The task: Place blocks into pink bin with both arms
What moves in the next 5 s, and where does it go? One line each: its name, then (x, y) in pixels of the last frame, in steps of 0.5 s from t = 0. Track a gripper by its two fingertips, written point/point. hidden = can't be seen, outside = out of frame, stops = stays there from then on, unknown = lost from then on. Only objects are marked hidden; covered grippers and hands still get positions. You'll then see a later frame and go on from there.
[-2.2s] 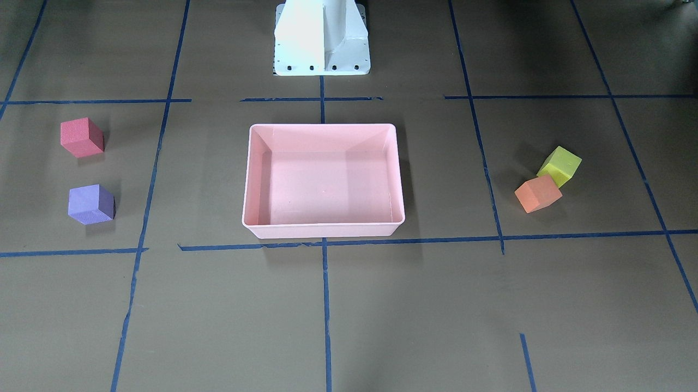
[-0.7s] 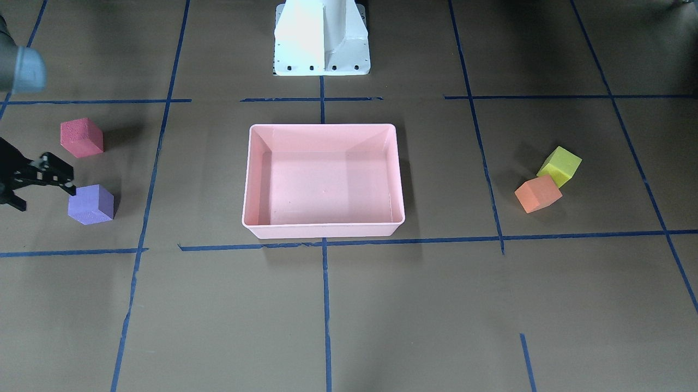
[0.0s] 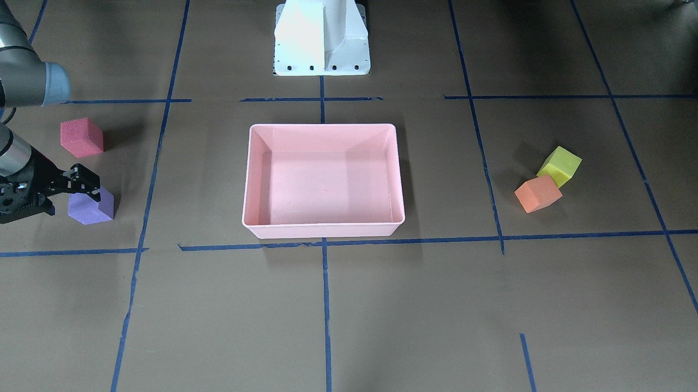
purple block: (92, 204) (92, 204) (103, 209) (128, 214) (170, 209) (234, 194) (300, 178) (306, 176) stops
robot's left gripper: outside/(697, 96) outside/(697, 96) outside/(697, 96) outside outside outside (695, 150)/(652, 140) (632, 158)/(596, 159) (585, 170)/(552, 177) (565, 183)/(533, 191) (559, 188)/(527, 197)
robot's right gripper: (99, 199)/(56, 212) (109, 197)/(68, 209) (114, 202)/(87, 211) (155, 211)/(127, 218) (239, 188)/(212, 190) (312, 157)/(283, 155) (324, 151)/(282, 148) (266, 176)/(220, 178) (159, 203)/(107, 216) (79, 209)/(23, 230) (66, 208)/(11, 229)

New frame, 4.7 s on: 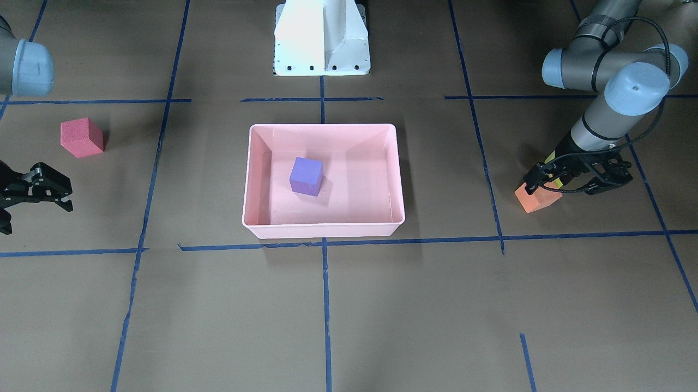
red block: (82, 137) (82, 137) (82, 137) (82, 137) (82, 137) (82, 137) (82, 137) (82, 137) (82, 137) (82, 137) (111, 140)
orange block: (538, 193) (531, 192) (525, 190) (502, 187) (448, 180) (414, 180) (380, 180) (365, 180) stops
robot's left gripper: (562, 185)/(530, 194) (555, 191)/(524, 199) (542, 193)/(521, 197) (506, 194)/(483, 195) (438, 171)/(411, 170) (385, 150)/(347, 148) (380, 145)/(337, 143) (379, 143)/(337, 140) (379, 142)/(337, 139) (381, 142)/(339, 139) (394, 138)/(353, 134)
robot's right gripper: (69, 208)/(13, 230) (64, 207)/(9, 227) (61, 204)/(6, 223) (44, 178)/outside (36, 153)/outside (42, 147)/outside (69, 143)/(25, 156) (85, 134)/(45, 143) (97, 131)/(58, 138) (100, 132)/(64, 139) (112, 136)/(88, 142)

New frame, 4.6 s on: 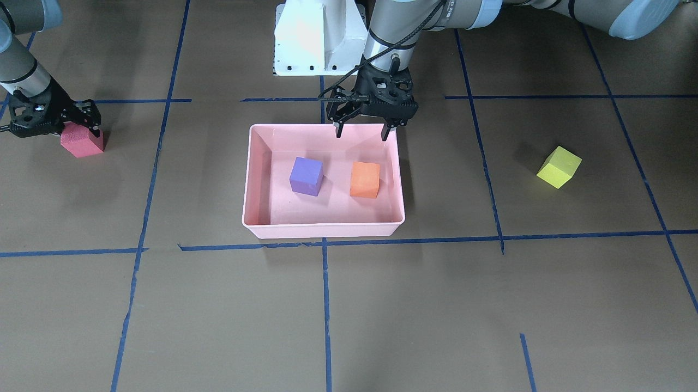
red block: (82, 137) (116, 140) (151, 143) (204, 143) (269, 142) (278, 150) (283, 158) stops
robot's left gripper: (381, 142)/(339, 140) (399, 137)/(358, 131) (455, 140)/(413, 128) (531, 155)/(488, 139) (574, 155)/(532, 136) (587, 161)/(547, 142) (593, 182)/(557, 162) (593, 183)/(558, 165) (579, 177)/(546, 158) (570, 175)/(539, 157) (559, 173)/(538, 161)
robot's right gripper: (101, 133)/(66, 139) (115, 136)/(91, 142) (152, 138)/(126, 143) (223, 137)/(195, 139) (288, 137)/(259, 134) (307, 136)/(266, 130) (295, 132)/(254, 127) (290, 132)/(248, 127) (286, 133)/(245, 128) stops

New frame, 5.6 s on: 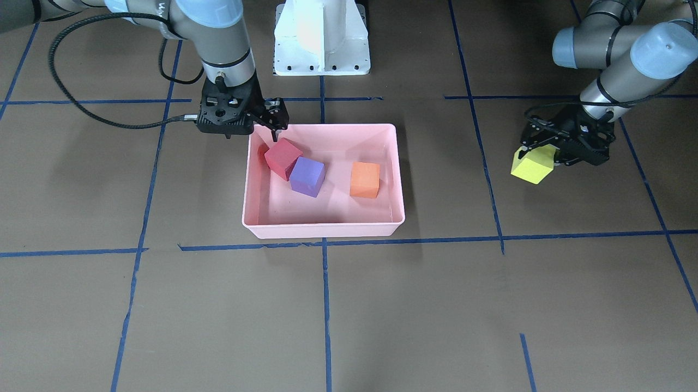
yellow block: (534, 162) (472, 165) (387, 161) (333, 182) (307, 208) (304, 208) stops
robot's left gripper: (538, 170)/(518, 160) (483, 171)/(460, 165) (390, 161)/(366, 157) (342, 163)/(309, 161) (379, 168)/(339, 162) (477, 179)/(435, 167) (620, 183)/(575, 167) outside/(684, 132) outside/(697, 105) outside outside/(697, 101)
robot's right gripper: (273, 139)/(230, 137) (223, 155)/(176, 159) (147, 168)/(96, 179) (100, 167)/(49, 181) (68, 163)/(16, 179) outside outside outside outside stops

